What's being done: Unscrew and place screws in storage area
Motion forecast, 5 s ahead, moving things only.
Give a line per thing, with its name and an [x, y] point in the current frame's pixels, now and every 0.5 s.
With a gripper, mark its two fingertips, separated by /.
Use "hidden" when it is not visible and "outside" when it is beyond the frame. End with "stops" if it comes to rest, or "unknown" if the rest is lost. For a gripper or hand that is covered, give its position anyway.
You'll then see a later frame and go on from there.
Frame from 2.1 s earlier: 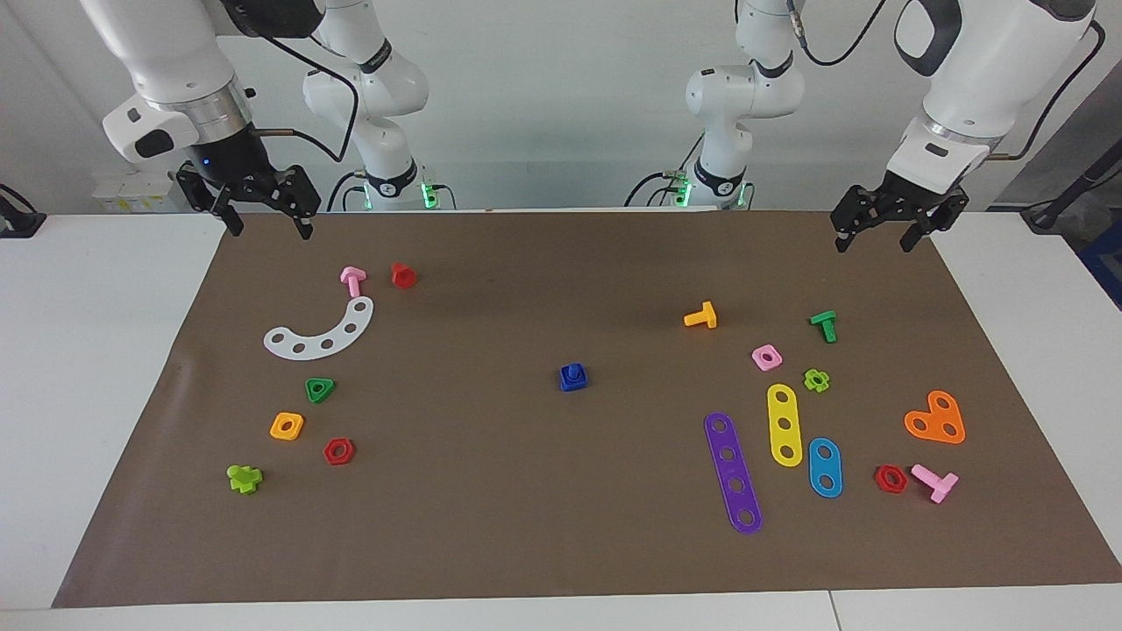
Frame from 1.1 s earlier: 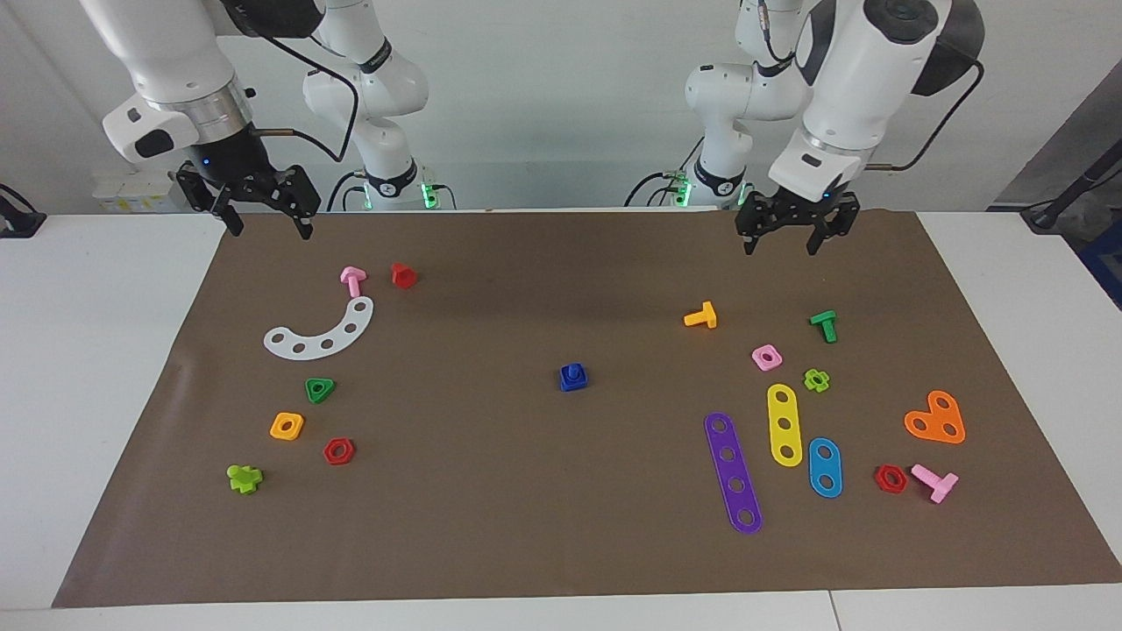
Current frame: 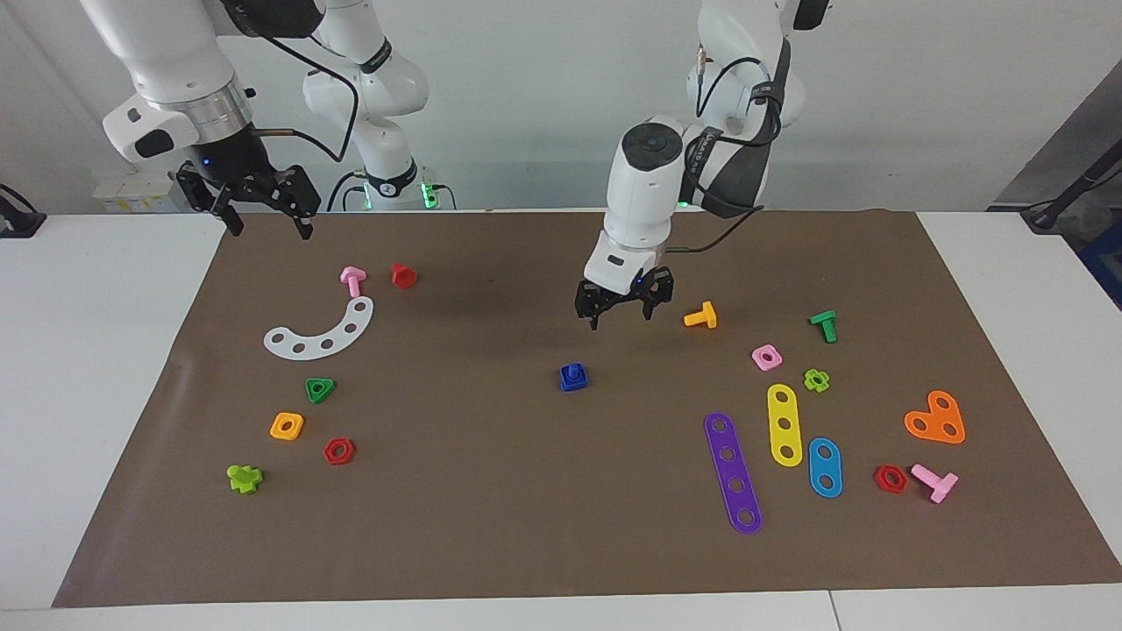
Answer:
robot's left gripper: [593, 325]/[642, 316] [568, 355]/[616, 346] [557, 373]/[604, 365] [551, 376]/[597, 369] [548, 377]/[591, 371] [549, 379]/[589, 374] [551, 380]/[587, 375] [557, 382]/[589, 378] stops

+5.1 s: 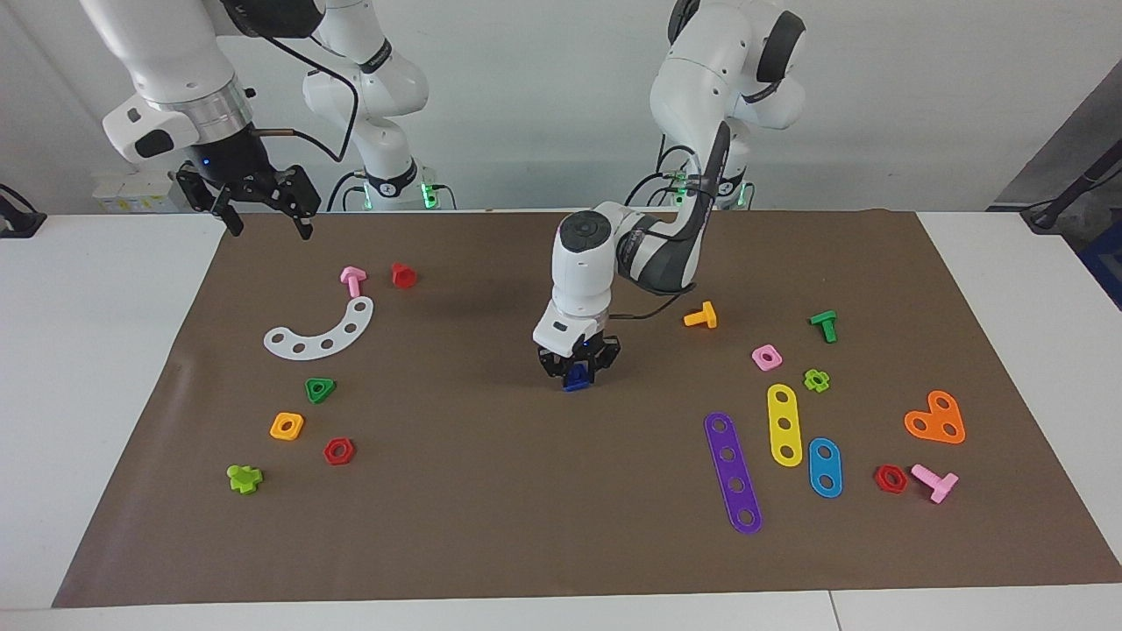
blue square nut: [577, 372] [580, 368] [580, 363] [597, 367] [641, 380] [707, 393] [725, 384] stops
robot's left gripper: [564, 383]/[587, 379] [567, 379]/[590, 375] [569, 374]/[592, 369] [570, 366]/[594, 361] [626, 386]/[651, 383] [699, 400]/[724, 402] [707, 381]/[738, 386] [731, 353]/[783, 358] [845, 286]/[901, 285] [852, 265]/[908, 265] [837, 268]/[892, 267]
robot's right gripper: [242, 232]/[306, 235] [242, 232]/[306, 235] [242, 232]/[306, 235] [242, 232]/[306, 235] [242, 232]/[306, 235] [242, 232]/[306, 235] [292, 243]/[357, 245] [431, 296]/[489, 294] [529, 350]/[581, 348] [560, 377]/[600, 375] [568, 379]/[595, 378]

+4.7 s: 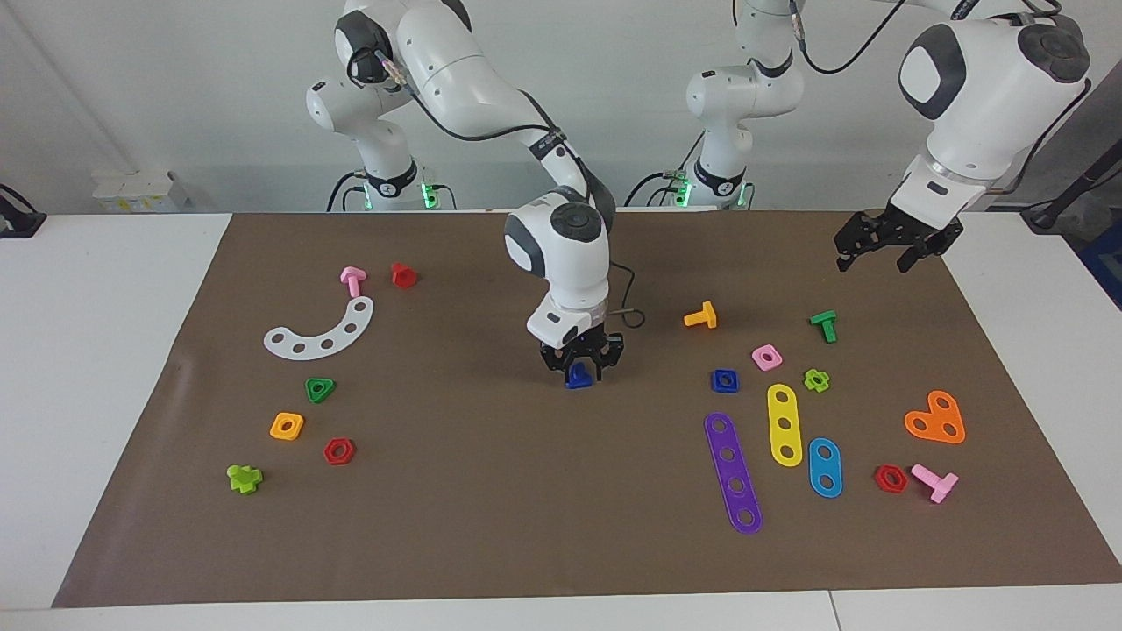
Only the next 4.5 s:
blue triangular screw: [579, 377] [580, 377] [576, 380] [485, 392] [356, 389] stops
robot's left gripper: [842, 267]/[898, 267] [834, 269]/[888, 268] [834, 268]/[889, 267] [836, 267]/[891, 266] [833, 267]/[887, 267] [820, 270]/[875, 271] stops
robot's right gripper: [567, 380]/[597, 378] [572, 380]/[591, 379] [576, 381]/[586, 381] [470, 394]/[482, 394] [349, 389]/[360, 389] [351, 391]/[361, 392] [349, 395]/[367, 395] [313, 382]/[366, 383] [254, 299]/[310, 306] [207, 243]/[265, 251]

